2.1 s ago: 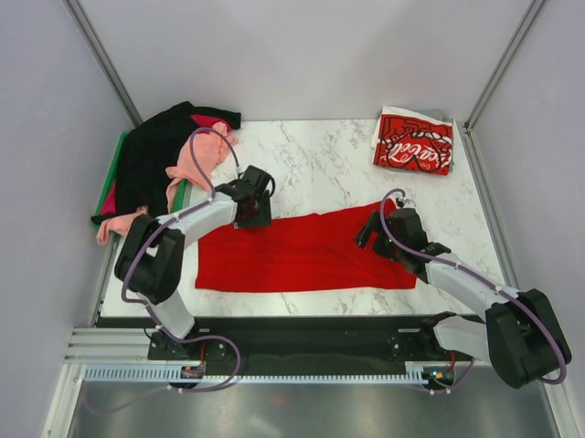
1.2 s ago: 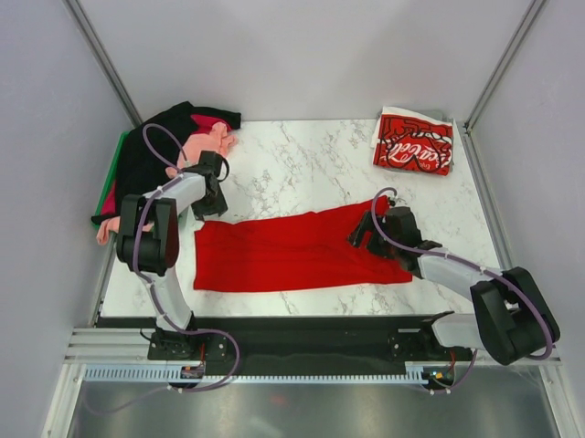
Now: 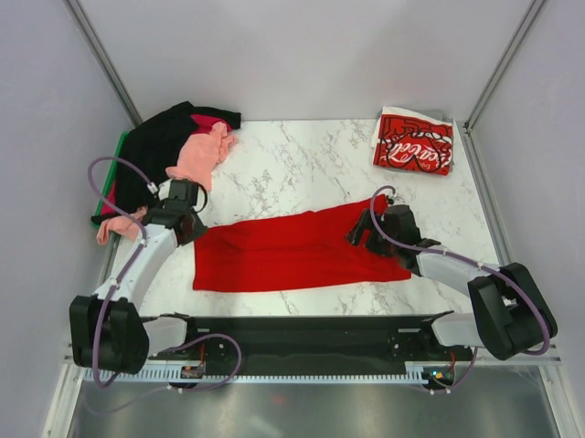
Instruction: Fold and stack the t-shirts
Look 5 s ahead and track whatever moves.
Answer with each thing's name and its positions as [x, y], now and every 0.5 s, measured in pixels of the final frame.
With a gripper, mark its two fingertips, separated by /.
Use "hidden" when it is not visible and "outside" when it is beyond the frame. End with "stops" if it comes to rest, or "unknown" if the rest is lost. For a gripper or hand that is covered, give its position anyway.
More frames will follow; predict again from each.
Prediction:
plain red t-shirt: [306, 249] [306, 249] [306, 249] [303, 244] [297, 233] [298, 223] [305, 218] stops
robot's left gripper: [190, 236]/[197, 233] [198, 225]/[223, 216] [220, 241]/[237, 238] [220, 245]/[238, 240] [238, 251]/[255, 246] [296, 280]/[315, 274] [292, 249]/[315, 246] [259, 272]/[281, 271] [260, 295]/[280, 293] [266, 300]/[284, 297] [282, 302]/[282, 302]
robot's right gripper: [346, 237]/[369, 245] [357, 231]/[382, 240] [362, 237]/[388, 246] [355, 232]/[381, 243] [319, 171]/[342, 180] [294, 136]/[311, 148] [302, 133]/[318, 145] [341, 158]/[367, 167] [342, 292]/[364, 294] [341, 290]/[352, 291] [345, 288]/[345, 288]

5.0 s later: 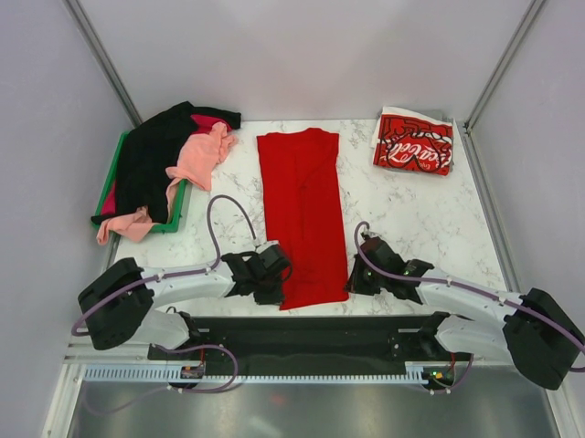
plain red t-shirt: [304, 217] [304, 216] [303, 202] [303, 187] stops
robot's left gripper: [282, 302]/[282, 302] [279, 297]/[279, 297] [283, 236]/[283, 236] [274, 199]/[274, 199] [275, 196]/[275, 196] [252, 183]/[271, 175] [252, 251]/[269, 246] [258, 245]/[272, 240] [260, 244]/[270, 239] [263, 239]/[273, 235] [272, 235]/[272, 235]
robot's right gripper: [345, 288]/[345, 288] [347, 288]/[347, 288] [338, 230]/[338, 230] [339, 189]/[339, 189] [334, 190]/[334, 190] [332, 157]/[351, 161] [336, 235]/[352, 239] [337, 235]/[347, 238] [340, 235]/[342, 235] stops

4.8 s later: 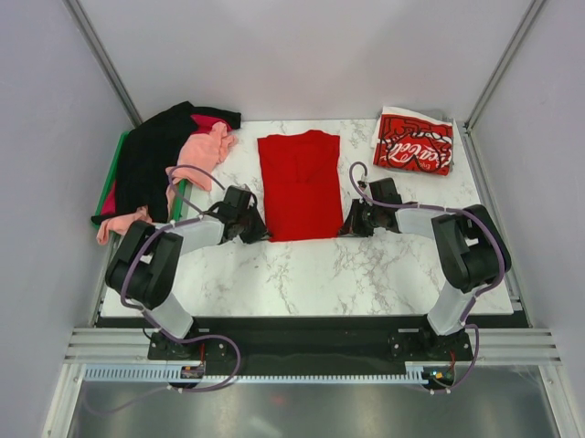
plain red t-shirt: [303, 187] [305, 195] [307, 225] [308, 220] [307, 219] [307, 216] [305, 210] stops
robot's left gripper: [270, 236]/[271, 236] [276, 238]/[276, 238] [271, 264]/[271, 264] [264, 230]/[264, 230] [266, 203]/[266, 203] [266, 191]/[266, 191] [260, 178]/[279, 170] [260, 185]/[280, 177] [275, 231]/[290, 223] [244, 190]/[266, 184] [199, 240]/[224, 234]
robot's right gripper: [340, 234]/[340, 234] [347, 246]/[347, 246] [352, 255]/[352, 255] [353, 218]/[353, 218] [352, 200]/[352, 200] [346, 189]/[346, 189] [334, 174]/[357, 180] [309, 181]/[328, 188] [324, 224]/[341, 232] [342, 195]/[366, 201] [338, 200]/[360, 206]

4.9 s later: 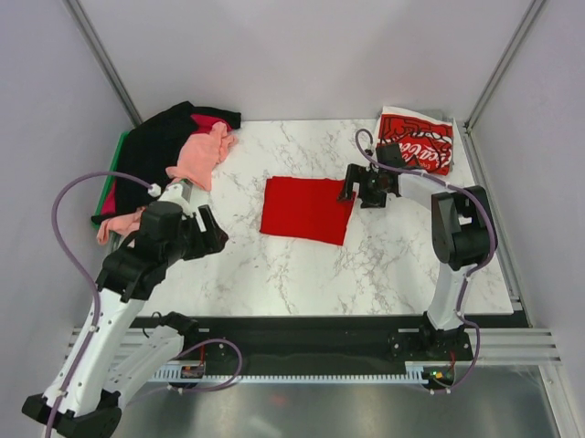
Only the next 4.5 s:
plain red t-shirt: [306, 209] [302, 208] [305, 207] [349, 173] [388, 132] [401, 136] [409, 140] stops
robot's left gripper: [201, 241]/[226, 236] [177, 243]/[206, 235] [172, 245]/[201, 236] stops
robot's right gripper: [339, 201]/[361, 206] [329, 192]/[339, 196] [327, 198]/[327, 198] [367, 145]/[367, 145] [402, 106]/[402, 106] [429, 111]/[429, 111] [437, 120]/[437, 120] [439, 124]/[467, 128] [468, 62]/[502, 76] [332, 233]/[357, 233]

